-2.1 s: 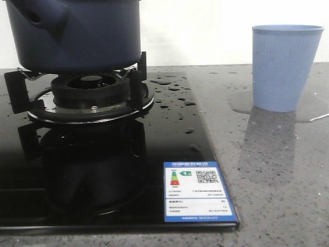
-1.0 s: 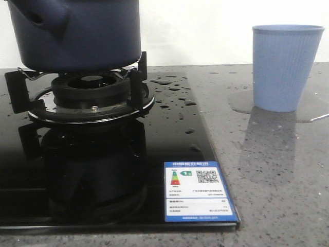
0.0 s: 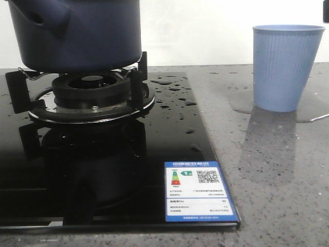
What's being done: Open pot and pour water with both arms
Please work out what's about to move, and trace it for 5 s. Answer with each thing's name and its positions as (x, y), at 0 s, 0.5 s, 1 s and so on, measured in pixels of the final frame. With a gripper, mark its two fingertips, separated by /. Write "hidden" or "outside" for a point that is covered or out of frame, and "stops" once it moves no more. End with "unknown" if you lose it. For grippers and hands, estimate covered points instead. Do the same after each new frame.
light blue ribbed cup: (283, 67) (283, 67) (284, 67) (286, 66) (282, 55) (254, 8) hidden hidden hidden hidden hidden
right gripper: (325, 17)/(328, 15) (293, 32)/(319, 31) (271, 43)/(311, 42) (264, 49)/(304, 45) (258, 54)/(298, 48) outside outside outside outside outside outside

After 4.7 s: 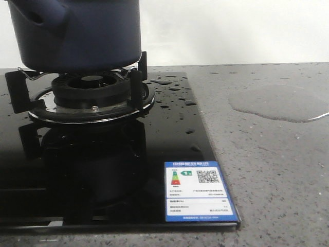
light blue ribbed cup: hidden hidden hidden hidden (298, 5) (317, 10) (313, 9) (310, 8) (305, 9) (296, 17) (285, 38)

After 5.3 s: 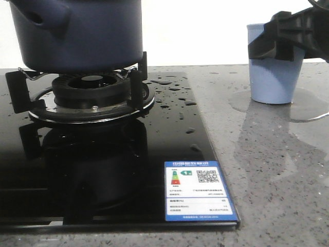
right gripper: (250, 52)/(290, 47) (272, 1)/(319, 1) outside outside outside outside outside outside outside outside outside

